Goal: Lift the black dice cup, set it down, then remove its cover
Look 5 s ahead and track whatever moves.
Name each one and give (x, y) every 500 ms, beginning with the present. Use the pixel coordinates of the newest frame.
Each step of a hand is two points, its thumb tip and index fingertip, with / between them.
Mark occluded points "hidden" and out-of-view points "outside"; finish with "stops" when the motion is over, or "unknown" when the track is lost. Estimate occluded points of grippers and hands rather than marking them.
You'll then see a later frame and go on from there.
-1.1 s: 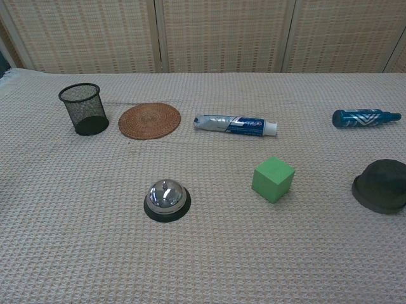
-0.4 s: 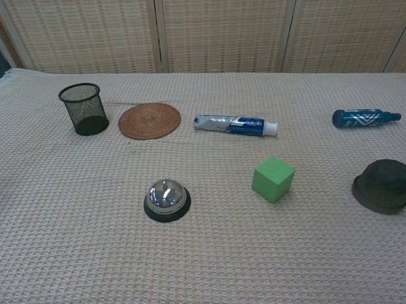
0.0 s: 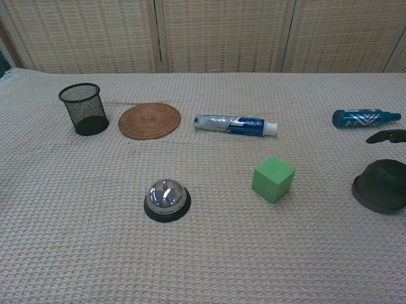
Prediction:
black dice cup cover: (384, 183) (384, 183) (386, 181) (398, 170) (405, 127) (405, 88) (405, 92) (405, 108) (398, 159) (386, 165) (387, 173)
black dice cup base: (380, 193) (380, 193) (381, 191) (395, 180) (403, 136) (405, 96) (405, 98) (404, 114) (395, 167) (382, 174) (383, 183)
five-fingered robot hand: (405, 166)/(367, 142) (398, 184)/(346, 156) (400, 193)/(349, 163) (404, 186)/(370, 163) (405, 139)/(383, 111) (405, 97)/(392, 64) (405, 101)/(388, 70) (405, 118)/(387, 87) (404, 172)/(370, 149) (397, 180)/(359, 158) (397, 187)/(358, 165)

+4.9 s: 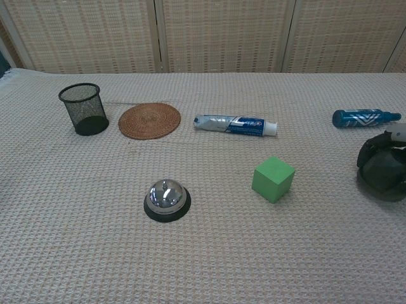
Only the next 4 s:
black dice cup cover: (387, 172) (386, 176) (386, 176) (386, 175) (390, 168) (405, 152) hidden hidden hidden
five-fingered robot hand: (397, 187)/(359, 167) (398, 186)/(355, 158) (398, 146)/(358, 133) (405, 160)/(368, 150) (404, 163)/(381, 147) (405, 147)/(405, 125) outside outside outside

